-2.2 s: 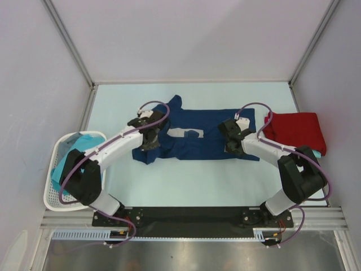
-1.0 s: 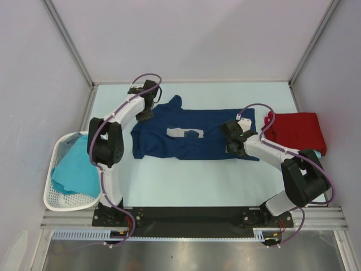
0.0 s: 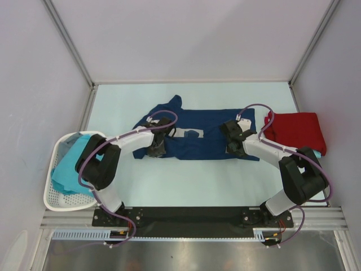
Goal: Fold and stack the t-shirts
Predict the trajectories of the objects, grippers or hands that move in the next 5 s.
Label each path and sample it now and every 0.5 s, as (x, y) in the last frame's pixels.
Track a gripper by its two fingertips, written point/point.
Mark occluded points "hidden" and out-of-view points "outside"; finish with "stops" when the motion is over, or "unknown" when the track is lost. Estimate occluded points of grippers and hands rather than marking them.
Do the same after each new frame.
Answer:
navy blue t-shirt with white print: (195, 134) (195, 134) (195, 134) (195, 134) (195, 134) (195, 134) (195, 135) (196, 140) (198, 145) stops
robot's left gripper: (154, 156)/(156, 156) (151, 155)/(154, 155) (152, 149)/(157, 148) (153, 156)/(156, 155) (155, 156)/(155, 156) (155, 156)/(155, 156) (155, 157)/(155, 157) (148, 170)/(148, 170) (146, 176)/(146, 176) (149, 156)/(151, 156) (152, 160)/(154, 160)
robot's right gripper: (233, 151)/(241, 153) (233, 151)/(241, 153) (231, 149)/(239, 151) (230, 147)/(238, 149) (230, 146)/(238, 147) (230, 149)/(237, 150) (232, 149)/(232, 149) (228, 159)/(228, 159) (232, 171)/(232, 171) (227, 159)/(237, 162) (229, 155)/(239, 158)

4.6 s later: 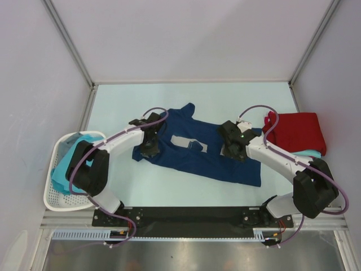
navy blue t-shirt with white print: (199, 146) (199, 146) (199, 146) (195, 152) (192, 158) (192, 158) (192, 158) (192, 157) stops
robot's left gripper: (150, 156)/(152, 156) (152, 160)/(156, 160) (156, 160)/(156, 160) (153, 171)/(153, 171) (148, 181)/(148, 181) (149, 157)/(161, 156) (152, 149)/(163, 147) (156, 138)/(165, 136) (160, 138)/(167, 137) (161, 135)/(167, 134) (154, 119)/(167, 117)
robot's right gripper: (226, 154)/(237, 158) (229, 155)/(239, 158) (230, 155)/(240, 157) (231, 155)/(241, 158) (231, 152)/(240, 155) (228, 146)/(238, 149) (228, 143)/(233, 144) (226, 138)/(230, 139) (228, 133)/(228, 133) (230, 132)/(230, 132) (212, 125)/(221, 127)

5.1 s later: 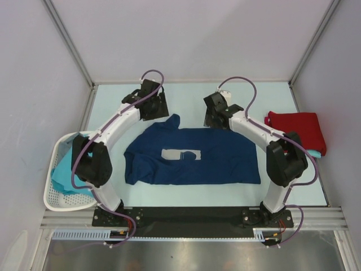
robot's left gripper: (154, 118)/(166, 115) (149, 146)/(162, 143) (144, 171)/(157, 169) (146, 175)/(158, 173) (141, 168)/(152, 165) (148, 145)/(161, 141) (148, 158)/(160, 156) (151, 164)/(161, 163) (154, 109)/(167, 107) (162, 114)/(174, 114) (167, 111)/(177, 111)
robot's right gripper: (209, 124)/(219, 125) (215, 140)/(224, 141) (215, 143)/(224, 143) (218, 144)/(227, 145) (222, 149)/(232, 150) (221, 149)/(230, 150) (219, 147)/(228, 147) stops

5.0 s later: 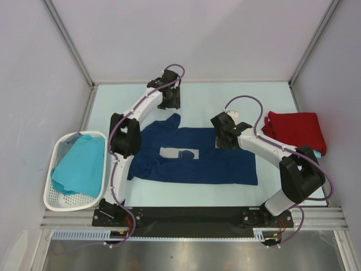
robot's left gripper: (166, 109)/(177, 108) (169, 114)/(177, 114) (172, 115)/(172, 115) (165, 118)/(165, 118) (161, 122)/(161, 122) (163, 130)/(163, 130) (163, 130)/(163, 130) (164, 131)/(164, 131) (164, 133)/(164, 133) stops
robot's right gripper: (221, 145)/(230, 146) (221, 146)/(230, 146) (221, 146)/(230, 146) (220, 146)/(228, 147) (217, 147)/(226, 148) (222, 140)/(230, 141) (224, 130)/(231, 132) (237, 126)/(244, 129) (239, 124)/(246, 127) stops

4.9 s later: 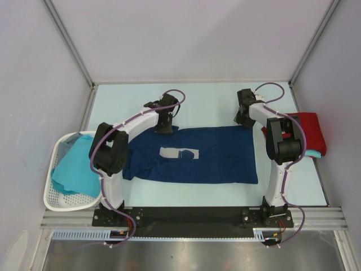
robot's left gripper: (165, 134)/(165, 134) (165, 134)/(165, 134) (165, 134)/(165, 134) (165, 134)/(165, 134) (167, 124)/(167, 124) (166, 116)/(166, 116) (165, 131)/(165, 131) (168, 140)/(168, 140) (165, 118)/(174, 118) (174, 114)/(181, 114) (171, 129)/(177, 129)
robot's right gripper: (240, 123)/(248, 127) (239, 122)/(249, 127) (245, 125)/(247, 126) (245, 126)/(245, 126) (245, 117)/(245, 117) stops

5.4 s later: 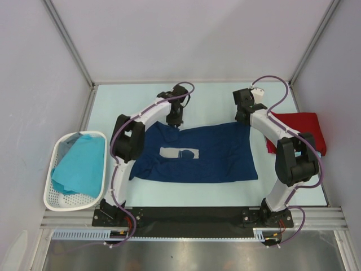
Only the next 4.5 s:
robot's left gripper: (175, 127)/(177, 127) (173, 125)/(177, 126) (177, 127)/(181, 127) (177, 129)/(181, 129) (177, 131)/(179, 131) (176, 131)/(179, 131) (176, 132)/(179, 132) (177, 133)/(177, 133) (171, 123)/(171, 123) (159, 111)/(159, 111)

